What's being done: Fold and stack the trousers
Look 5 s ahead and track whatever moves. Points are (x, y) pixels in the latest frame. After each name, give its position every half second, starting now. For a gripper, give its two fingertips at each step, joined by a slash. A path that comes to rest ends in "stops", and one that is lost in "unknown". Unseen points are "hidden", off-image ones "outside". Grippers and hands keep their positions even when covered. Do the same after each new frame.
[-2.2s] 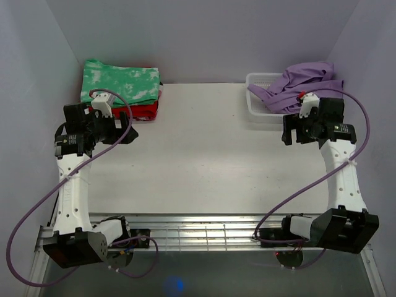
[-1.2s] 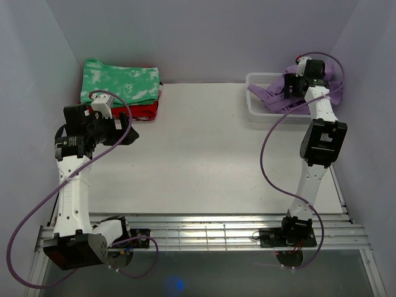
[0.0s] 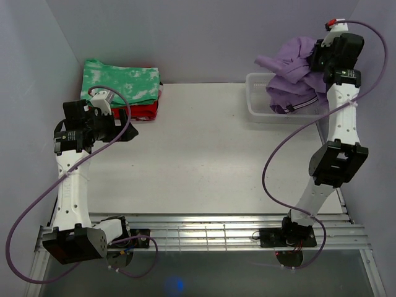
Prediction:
purple trousers: (296, 75) (295, 62) (245, 120) (196, 175) (196, 175) (196, 175) (194, 169) (190, 163) (187, 162) (183, 161) (180, 158)
robot's left gripper: (119, 132)/(137, 131) (117, 129)/(136, 128) (118, 127)/(137, 127) (121, 130)/(139, 136) (168, 144)/(179, 155) (203, 158)/(205, 160) (183, 119)/(183, 119) (166, 109)/(166, 109) (132, 98)/(132, 98) (134, 103)/(134, 103) (128, 104)/(128, 104)
robot's right gripper: (308, 59)/(310, 59) (322, 30)/(324, 30) (251, 97)/(253, 96) (201, 155)/(209, 138) (239, 155)/(252, 147) (241, 174)/(253, 171) (222, 149)/(233, 135) (199, 149)/(206, 133) (207, 172)/(209, 152) (204, 197)/(198, 181) (192, 161)/(192, 161)

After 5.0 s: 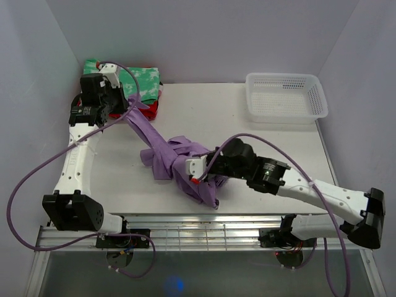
purple trousers: (179, 158) (204, 157) (210, 157) (208, 157) (208, 156) (207, 152) (209, 149) (209, 149) (209, 149) (213, 146) (233, 128)
robot's left gripper: (128, 103)/(128, 103) (128, 117)/(140, 118) (173, 140)/(181, 157) (184, 174)/(190, 191) (187, 189)/(195, 204) (213, 178)/(213, 178) (230, 161)/(230, 161) (233, 163)/(233, 163) (235, 161)/(235, 161) (234, 161)/(235, 163) (196, 122)/(203, 128)
robot's right gripper: (192, 157)/(192, 156) (223, 103)/(224, 103) (245, 121)/(245, 121) (255, 141)/(268, 128) (252, 166)/(261, 152) (251, 163)/(263, 154) (247, 149)/(258, 150) (235, 149)/(249, 143) (232, 148)/(243, 140) (237, 139)/(237, 139) (286, 90)/(287, 90)

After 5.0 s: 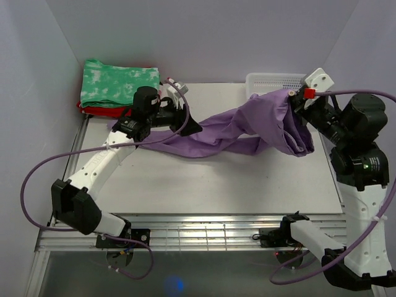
purple trousers: (234, 128) (247, 126) (251, 133) (251, 135) (252, 135) (243, 142) (219, 150) (188, 160) (186, 166) stops
robot's left gripper: (196, 123)/(203, 129) (201, 123)/(209, 127) (204, 102)/(210, 104) (212, 117)/(217, 119) (212, 140)/(215, 145) (209, 165)/(211, 171) (155, 154)/(155, 154) (122, 167)/(123, 167) (127, 127)/(136, 135) (140, 148)/(142, 150) (98, 150)/(98, 150)
robot's right gripper: (285, 91)/(285, 91) (298, 77)/(298, 77) (300, 92)/(301, 91) (298, 91)/(298, 91) (302, 85)/(302, 85) (299, 90)/(299, 89) (284, 116)/(284, 115) (266, 164)/(266, 164) (269, 171)/(269, 170) (273, 171)/(273, 171) (278, 172)/(278, 170)

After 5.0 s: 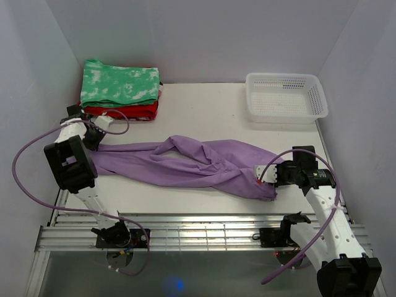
purple trousers: (184, 165) (191, 168) (191, 168) (191, 168) (194, 162) (199, 152) (199, 152) (198, 152) (197, 151) (195, 151) (192, 154)
robot's left gripper: (97, 150)/(97, 150) (102, 126)/(111, 132) (145, 135)/(151, 142) (146, 137)/(153, 143) (146, 140)/(153, 145) (158, 133)/(165, 140) (193, 165)/(195, 175) (199, 170)/(202, 181) (197, 171)/(200, 181) (196, 178)/(196, 178) (196, 151)/(196, 152)
robot's right gripper: (279, 174)/(278, 168) (296, 160)/(301, 138) (301, 166)/(316, 159) (286, 170)/(299, 173) (301, 145)/(301, 145) (297, 134)/(311, 134) (283, 188)/(291, 180) (286, 180)/(295, 173) (290, 166)/(292, 164) (294, 157)/(295, 156) (285, 145)/(287, 142)

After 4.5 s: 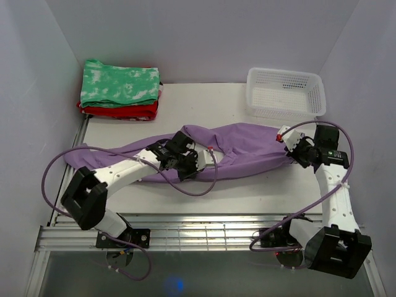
purple trousers: (194, 152) (192, 154) (189, 156) (189, 156) (194, 159) (216, 170) (218, 169) (221, 168) (222, 166) (220, 163) (220, 163)
robot's left gripper: (196, 178)/(196, 178) (195, 152)/(195, 153) (189, 148)/(195, 155) (186, 144)/(193, 152) (179, 144)/(187, 152) (162, 144)/(170, 152) (146, 141)/(155, 147) (131, 153)/(133, 154) (124, 132)/(124, 132) (114, 117)/(122, 121) (96, 139)/(106, 143)
robot's right gripper: (295, 156)/(296, 155) (284, 146)/(288, 143) (297, 151)/(306, 147) (283, 170)/(293, 168) (298, 167)/(299, 167) (311, 211)/(321, 202) (307, 159)/(316, 155) (296, 177)/(305, 173) (308, 159)/(320, 151) (300, 153)/(316, 142) (288, 177)/(300, 168)

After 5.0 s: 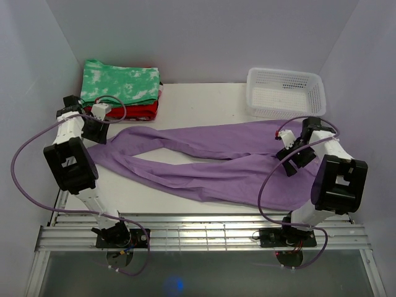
purple trousers: (220, 163) (220, 163) (220, 163) (220, 162) (219, 162) (217, 163) (213, 165) (213, 165) (211, 166) stops
robot's left gripper: (97, 138)/(107, 142) (98, 131)/(108, 133) (108, 137)/(117, 140) (105, 145)/(112, 146) (105, 139)/(105, 139) (90, 177)/(90, 177) (63, 168)/(78, 172) (82, 146)/(92, 149) (96, 142)/(102, 145) (98, 144)/(106, 148) (101, 148)/(106, 150)
robot's right gripper: (288, 175)/(300, 165) (289, 183)/(301, 174) (289, 184)/(301, 175) (289, 184)/(301, 175) (291, 183)/(302, 174) (292, 183)/(304, 174) (296, 184)/(306, 174) (301, 177)/(305, 173) (313, 178)/(317, 175) (316, 178)/(320, 175) (311, 175)/(315, 172)

